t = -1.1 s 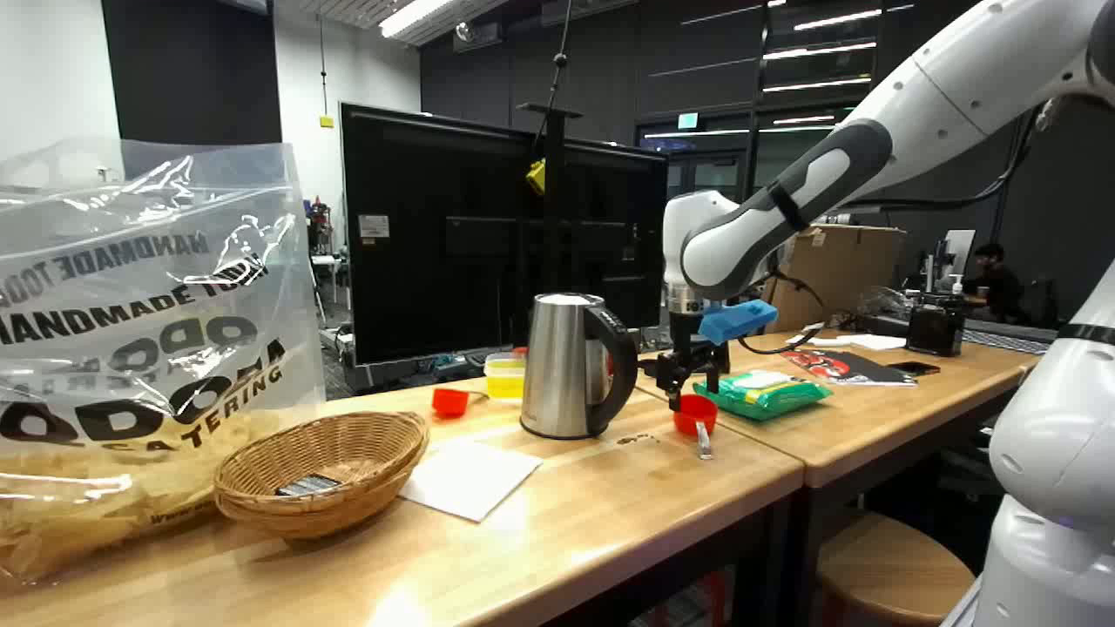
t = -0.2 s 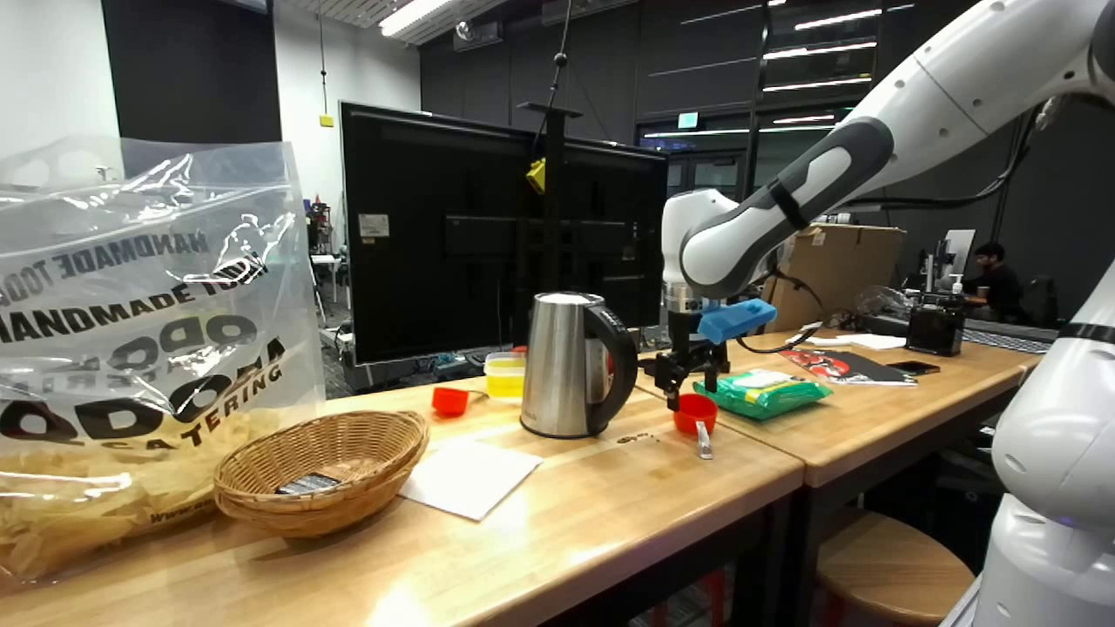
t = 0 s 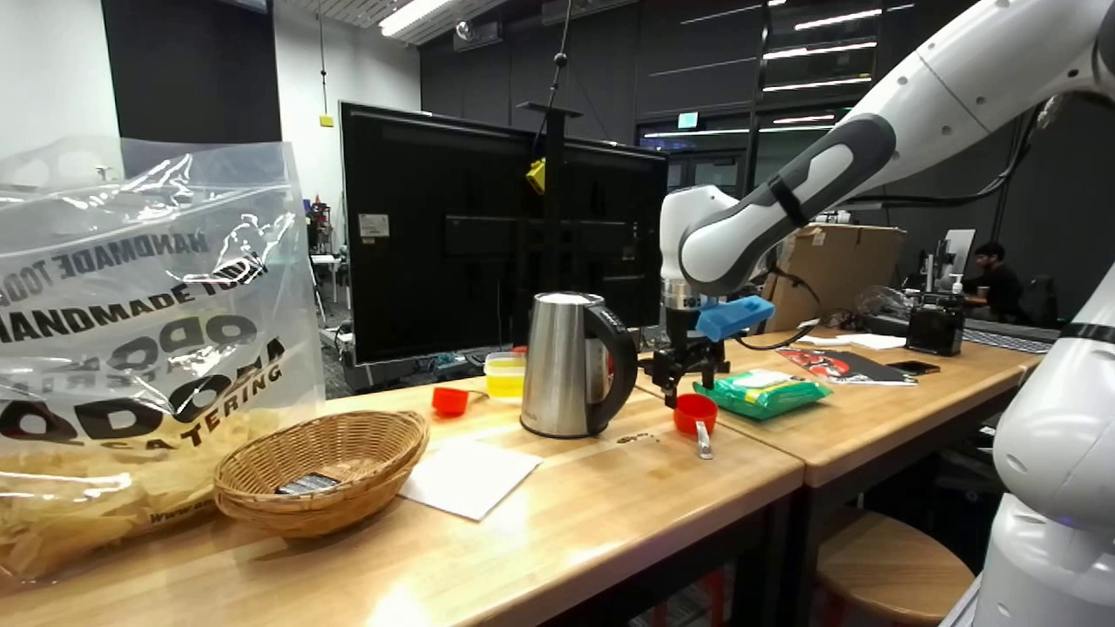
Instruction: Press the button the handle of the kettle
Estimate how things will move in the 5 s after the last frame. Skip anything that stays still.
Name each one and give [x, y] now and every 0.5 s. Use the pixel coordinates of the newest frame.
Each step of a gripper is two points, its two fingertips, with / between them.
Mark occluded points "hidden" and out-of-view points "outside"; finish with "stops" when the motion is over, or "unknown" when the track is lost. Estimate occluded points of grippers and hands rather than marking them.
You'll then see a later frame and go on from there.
gripper: [706, 387]/[673, 405] [714, 366]/[679, 386] [728, 349]/[691, 371] [721, 338]/[686, 366] [699, 337]/[673, 357] [675, 347]/[669, 350] [669, 338]/[668, 338] [650, 331]/[650, 331] [639, 332]/[639, 332] [635, 330]/[635, 330] [631, 327]/[630, 327]

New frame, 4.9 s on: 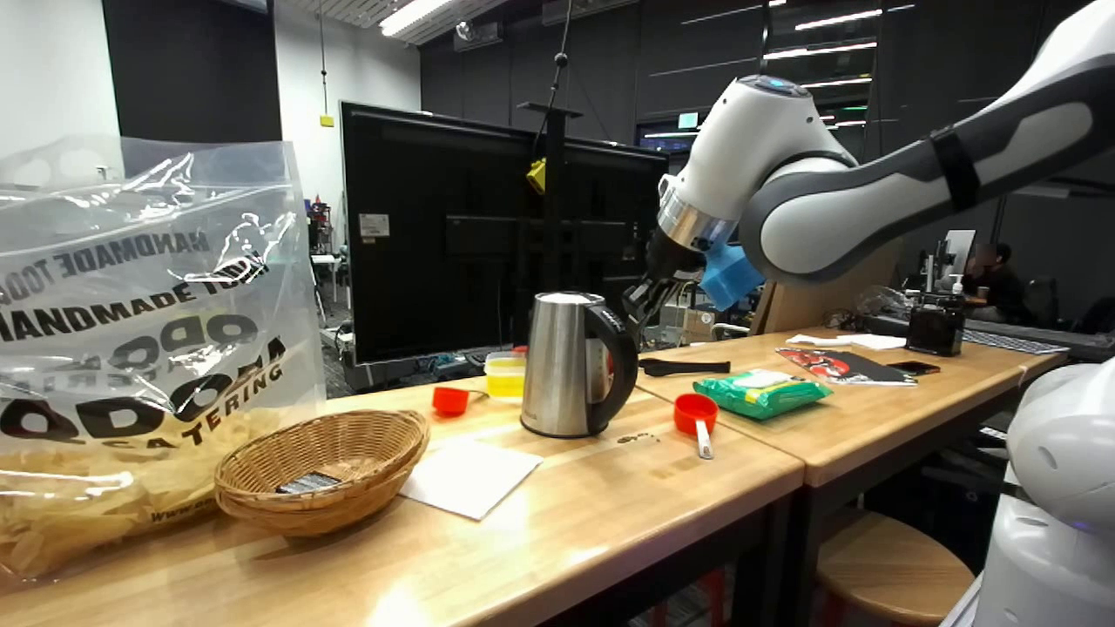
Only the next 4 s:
gripper: [632, 328]/[631, 328] [628, 327]/[628, 327] [628, 331]/[627, 332] [628, 331]/[627, 331] [630, 329]/[630, 329] [649, 327]/[649, 328] [676, 354]/[676, 354] [693, 380]/[693, 380] [699, 385]/[689, 391]

